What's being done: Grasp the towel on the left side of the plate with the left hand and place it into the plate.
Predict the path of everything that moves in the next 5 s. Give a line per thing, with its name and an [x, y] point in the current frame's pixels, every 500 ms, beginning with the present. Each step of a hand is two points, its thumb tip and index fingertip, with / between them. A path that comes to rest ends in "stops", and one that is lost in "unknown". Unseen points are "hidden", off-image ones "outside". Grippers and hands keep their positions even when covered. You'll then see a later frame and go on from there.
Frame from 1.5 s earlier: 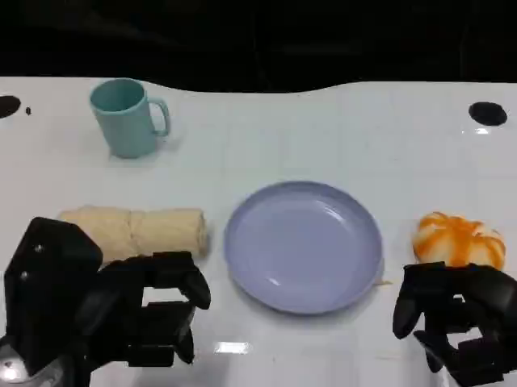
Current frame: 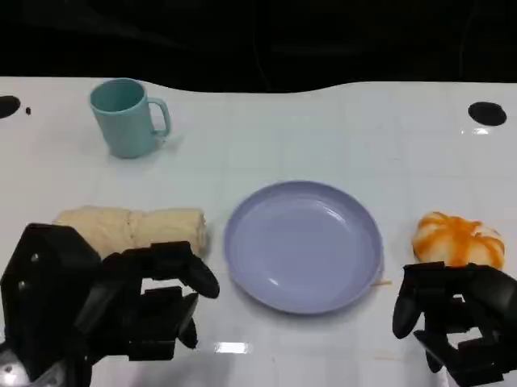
rolled beige towel: [130, 234] [130, 234] [130, 234] [130, 234] [131, 234] [133, 232] [141, 217] [211, 196] [274, 229] [286, 254] [289, 241]
left robot hand: [197, 293]/[215, 295] [198, 310]/[221, 241] [166, 284]/[190, 199] [152, 262]/[170, 199] [134, 255]/[155, 206] [137, 253]/[161, 210] [157, 242]/[169, 194] [224, 224]/[237, 176] [277, 254]/[299, 205] [275, 271]/[313, 209] [273, 277]/[301, 173]
right robot hand: [414, 332]/[400, 337] [414, 331]/[399, 336] [412, 331]/[398, 336] [411, 331]/[396, 336] [410, 331]/[396, 337] [410, 331]/[395, 337] [410, 331]/[395, 337] [409, 332]/[395, 338] [407, 336]/[393, 341] stops

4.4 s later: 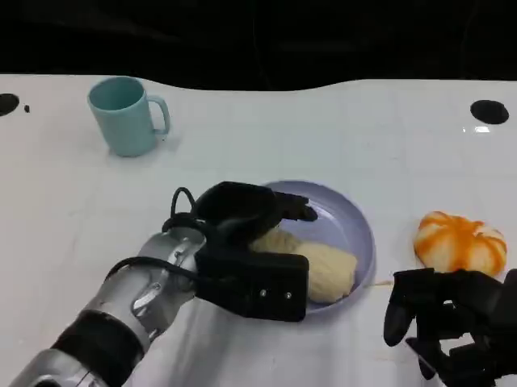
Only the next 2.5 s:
rolled beige towel: [285, 257] [288, 243] [289, 238] stops
left robot hand: [275, 269]/[316, 216] [273, 276]/[304, 180] [257, 278]/[282, 193] [237, 285]/[258, 235] [219, 297]/[236, 272] [202, 309]/[214, 310]
right robot hand: [406, 339]/[390, 345] [406, 339]/[390, 345] [405, 338]/[390, 344] [407, 336]/[392, 343] [410, 336]/[395, 341] [414, 335]/[399, 339]

